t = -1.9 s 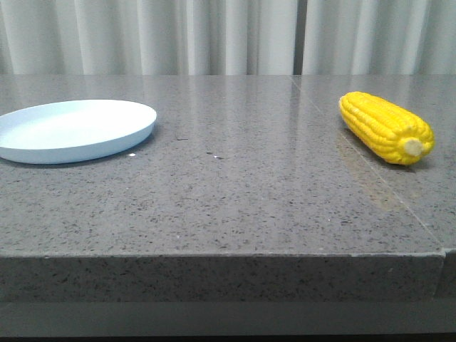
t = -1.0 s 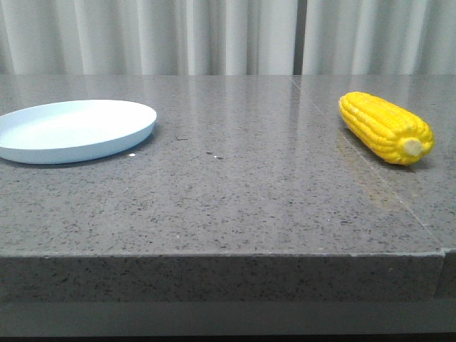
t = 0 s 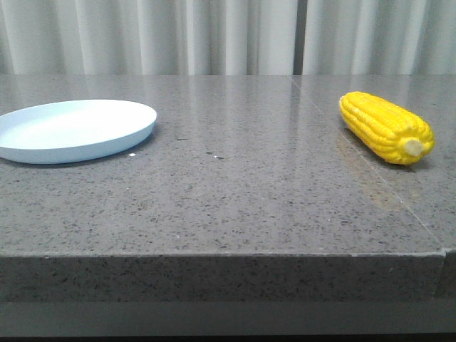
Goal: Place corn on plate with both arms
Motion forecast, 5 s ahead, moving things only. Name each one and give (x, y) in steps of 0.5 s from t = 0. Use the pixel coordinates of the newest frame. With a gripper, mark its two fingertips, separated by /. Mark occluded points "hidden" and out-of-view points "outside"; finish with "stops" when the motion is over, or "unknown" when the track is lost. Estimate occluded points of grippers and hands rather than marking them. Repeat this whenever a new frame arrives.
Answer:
light blue plate: (72, 131) (72, 131) (72, 131) (72, 131) (72, 131) (72, 131) (72, 131) (95, 108) (124, 79) (174, 116) (197, 140)
robot's left gripper: outside outside outside outside outside outside/(14, 79) outside/(16, 110) outside (33, 39)/(35, 39) (126, 74)/(127, 73) (122, 97)/(134, 94)

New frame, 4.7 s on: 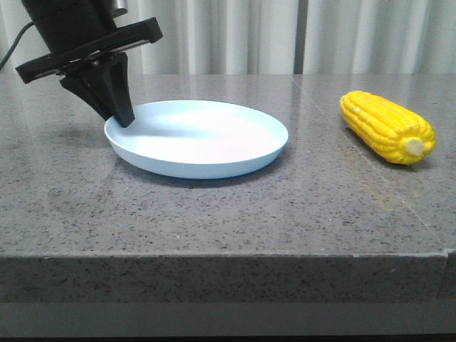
yellow corn cob: (387, 128) (387, 128) (387, 128) (387, 128) (387, 128) (387, 128) (387, 128) (390, 127) (357, 111) (265, 74) (232, 89)
robot's left gripper: (128, 95)/(129, 95) (108, 89)/(135, 83) outside outside outside outside outside outside outside stops
robot's right gripper: outside outside outside outside outside outside (441, 42)/outside (373, 133)/(420, 138) (374, 107)/(411, 112) (256, 59)/(295, 60) (198, 118)/(237, 115)

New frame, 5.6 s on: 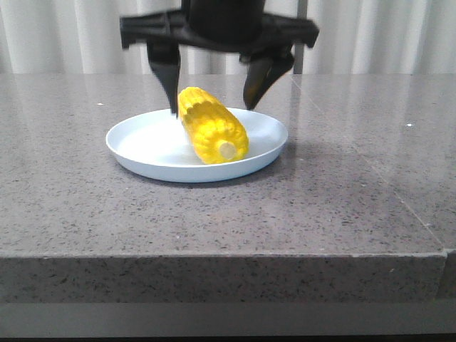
yellow corn cob: (212, 127) (207, 127) (203, 127) stops
robot's right gripper: (192, 107)/(251, 104) outside outside outside outside outside stops

